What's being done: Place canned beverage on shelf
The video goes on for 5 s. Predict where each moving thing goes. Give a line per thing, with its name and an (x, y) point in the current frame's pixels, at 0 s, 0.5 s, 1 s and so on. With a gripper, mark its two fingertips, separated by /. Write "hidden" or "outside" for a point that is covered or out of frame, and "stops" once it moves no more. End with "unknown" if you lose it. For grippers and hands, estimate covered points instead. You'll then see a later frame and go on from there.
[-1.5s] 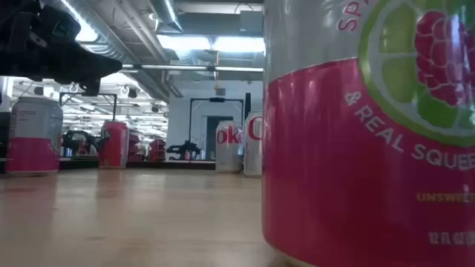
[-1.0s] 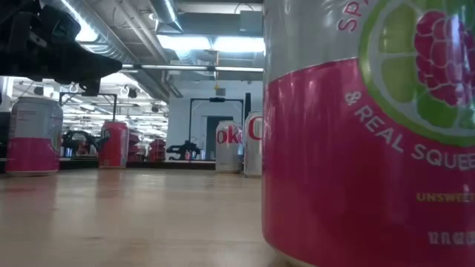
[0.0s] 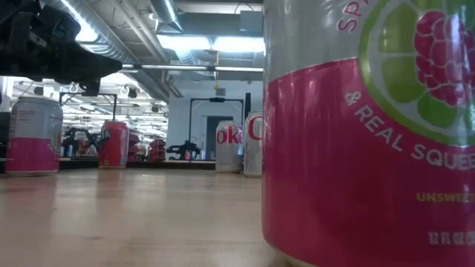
pink and white Spindrift can: (374, 86) (374, 86) (374, 86) (374, 86) (374, 86) (374, 86) (374, 86) (368, 86) (364, 86) stops
robot's left gripper: (120, 66)/(120, 66) (116, 6)/(116, 6) (153, 9)/(153, 9) (208, 20)/(208, 20) (239, 66)/(250, 62) (259, 72)/(270, 64) (264, 49)/(275, 34) (262, 90)/(276, 81) (261, 108)/(275, 105) (260, 120)/(273, 118) (261, 122)/(273, 120)
robot's right gripper: (381, 72)/(380, 74) (380, 70)/(379, 72) (377, 30)/(377, 31) (378, 27)/(378, 29) outside/(376, 0) (361, 2)/(361, 3) outside/(362, 0) outside outside stops

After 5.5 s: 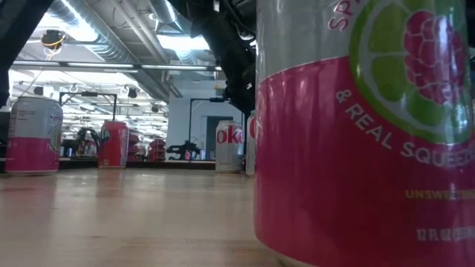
robot's left gripper: (262, 124)/(278, 120) (262, 125)/(277, 126) (264, 130)/(276, 129) (278, 96)/(287, 90) (281, 58)/(291, 51) (276, 67)/(284, 60) (271, 104)/(279, 100) (271, 115)/(279, 112) (265, 116)/(275, 115) (263, 79)/(275, 77) (231, 72)/(239, 66)
robot's right gripper: outside/(361, 1) outside/(361, 1) outside/(361, 1) outside/(361, 1) outside/(361, 0) outside (358, 4)/(357, 5) (353, 7)/(353, 8) (353, 7)/(353, 8) (353, 7)/(353, 8) (351, 11)/(351, 12)

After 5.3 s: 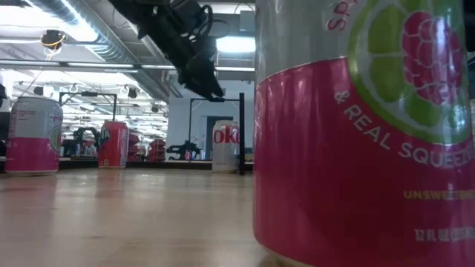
silver Diet Coke can: (226, 147) (226, 147) (226, 147) (222, 137) (212, 111) hidden hidden hidden hidden hidden hidden
robot's left gripper: (213, 100)/(221, 97) (224, 110)/(229, 108) (228, 125)/(233, 125) (227, 140)/(233, 139) (210, 118)/(212, 115) (223, 58)/(224, 47) (267, 36)/(274, 23) (274, 76)/(283, 71) (272, 102)/(281, 99) (271, 113)/(279, 112) (268, 115)/(277, 114)

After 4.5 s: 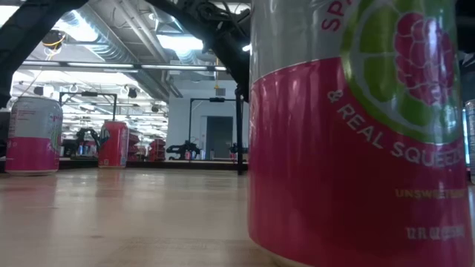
pink and white Spindrift can: (355, 86) (355, 86) (355, 86) (353, 86) (351, 86) (351, 86) (349, 86) (347, 86) (344, 86) stops
robot's left gripper: (271, 113)/(279, 112) (268, 115)/(277, 114) (265, 115)/(276, 116) (272, 91)/(285, 91) (273, 95)/(286, 104) (267, 94)/(277, 108) (270, 67)/(283, 65) (238, 53)/(246, 45) (218, 7)/outside outside outside
robot's right gripper: (348, 16)/(348, 16) (348, 16)/(348, 17) (348, 16)/(348, 17) (348, 16)/(348, 17) (346, 18)/(346, 18) (346, 19)/(346, 19) (344, 22)/(344, 23) (305, 44)/(304, 45) outside outside outside

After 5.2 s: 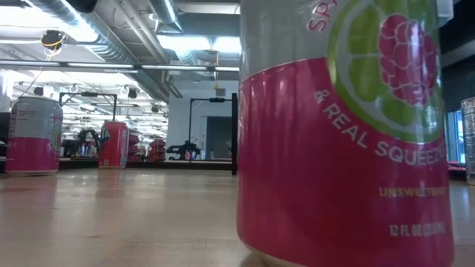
pink and white Spindrift can: (341, 86) (343, 85) (323, 93) (315, 67) (309, 62) (302, 90) (296, 118) (292, 129) (290, 129) stops
robot's left gripper: outside outside outside outside (200, 42)/(183, 10) (213, 80)/(207, 73) (225, 95)/(217, 88) (225, 96)/(218, 89) (228, 92)/(221, 84) (206, 76)/(214, 68) (103, 67)/(119, 75)
robot's right gripper: outside outside/(259, 34) outside/(250, 36) outside/(291, 14) (294, 42)/(288, 54) (295, 87)/(295, 92) (292, 108)/(293, 112) (286, 115)/(286, 119) (288, 100)/(289, 105) (287, 47)/(284, 56) (266, 68)/(270, 74)

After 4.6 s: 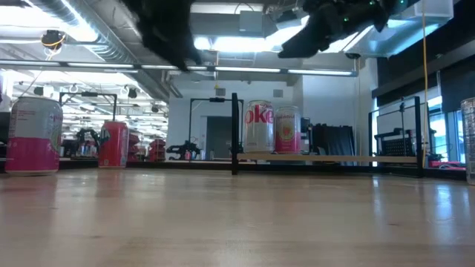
pink and white Spindrift can: (34, 136) (34, 136) (34, 136) (35, 136) (39, 135) (40, 136) (58, 131) (88, 123) (126, 116) (185, 117) (197, 126)
robot's left gripper: (186, 73)/(197, 67) (97, 71)/(112, 79) (46, 84)/(67, 89) (37, 106)/(58, 111) (36, 106)/(57, 112) (37, 91)/(58, 97) (29, 111)/(48, 117) (49, 114)/(55, 115) (122, 94)/(112, 80) (195, 92)/(172, 86) (209, 94)/(180, 89)
robot's right gripper: (282, 44)/(278, 54) (260, 72)/(265, 77) (254, 71)/(260, 77) (254, 71)/(260, 77) (254, 71)/(260, 77) (253, 76)/(259, 82) (250, 72)/(257, 78) (245, 57)/(249, 63) (282, 44)/(261, 56) (363, 24)/(300, 56) (345, 19)/(292, 53)

